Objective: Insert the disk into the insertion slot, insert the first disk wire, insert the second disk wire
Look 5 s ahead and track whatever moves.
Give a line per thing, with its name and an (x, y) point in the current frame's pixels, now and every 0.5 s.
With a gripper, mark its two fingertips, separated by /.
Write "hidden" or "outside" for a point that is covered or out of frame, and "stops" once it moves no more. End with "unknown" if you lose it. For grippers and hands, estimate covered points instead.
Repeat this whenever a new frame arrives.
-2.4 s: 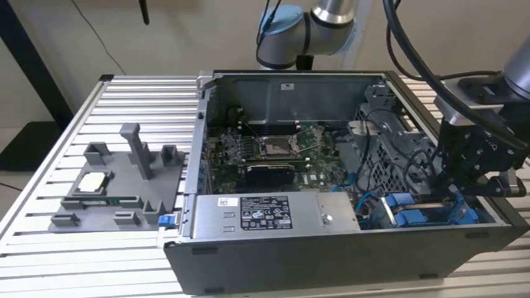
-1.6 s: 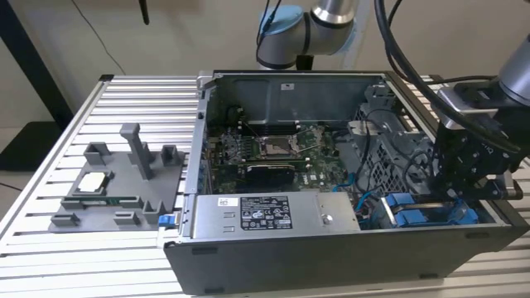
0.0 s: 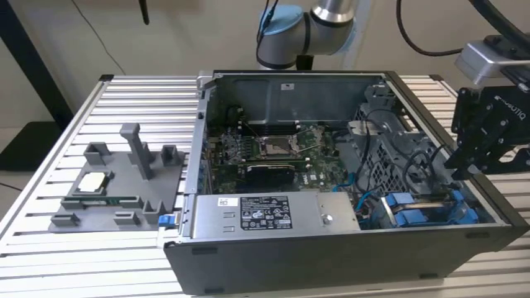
gripper: (452, 167)/(459, 178) (453, 166)/(460, 177) (454, 166)/(461, 176) (456, 165)/(463, 176) (460, 165)/(468, 175) (460, 162)/(467, 172) (460, 158)/(467, 168) (461, 155)/(468, 165) (461, 152)/(467, 161) (459, 148)/(466, 158) (456, 144)/(462, 153)

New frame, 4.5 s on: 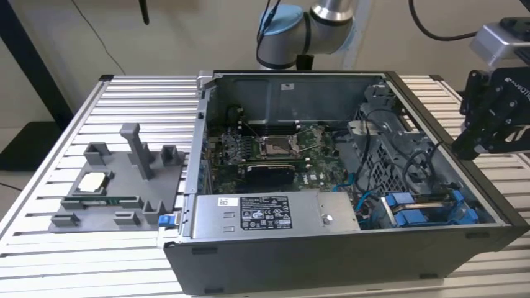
gripper: (459, 148)/(466, 158) (456, 144)/(462, 153) (456, 144)/(462, 153) (455, 143)/(461, 152) (454, 141)/(460, 150) (457, 138)/(464, 148) (457, 141)/(463, 150) (455, 143)/(461, 152) (455, 145)/(458, 150) (457, 151)/(459, 155) (452, 153)/(454, 156)

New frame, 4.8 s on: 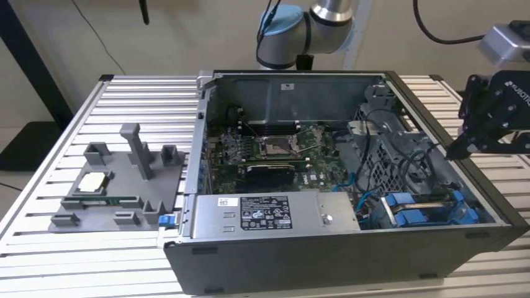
black disk cable: (425, 154) (421, 154) (418, 154) (414, 154) (408, 155) stops
gripper: (455, 152)/(457, 156) (446, 153)/(448, 156) (435, 153)/(437, 157) (435, 153)/(436, 157) (423, 154)/(425, 157) (421, 156)/(423, 159) (422, 159)/(424, 162) (418, 160)/(419, 164) (417, 161)/(419, 165) (423, 162)/(425, 165) (423, 162)/(425, 165)

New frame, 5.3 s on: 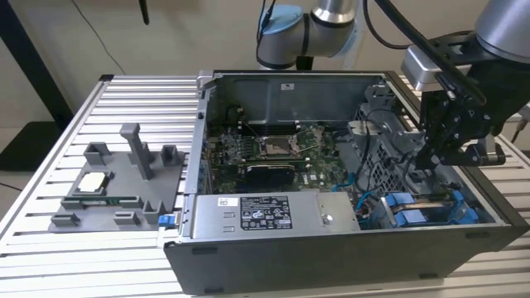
gripper: (424, 162)/(426, 166) (427, 163)/(429, 167) (428, 165)/(430, 169) (427, 169)/(429, 172) (428, 173)/(430, 176) (429, 174)/(431, 178) (429, 175)/(431, 178) (428, 177)/(430, 180) (426, 181)/(428, 184) stops

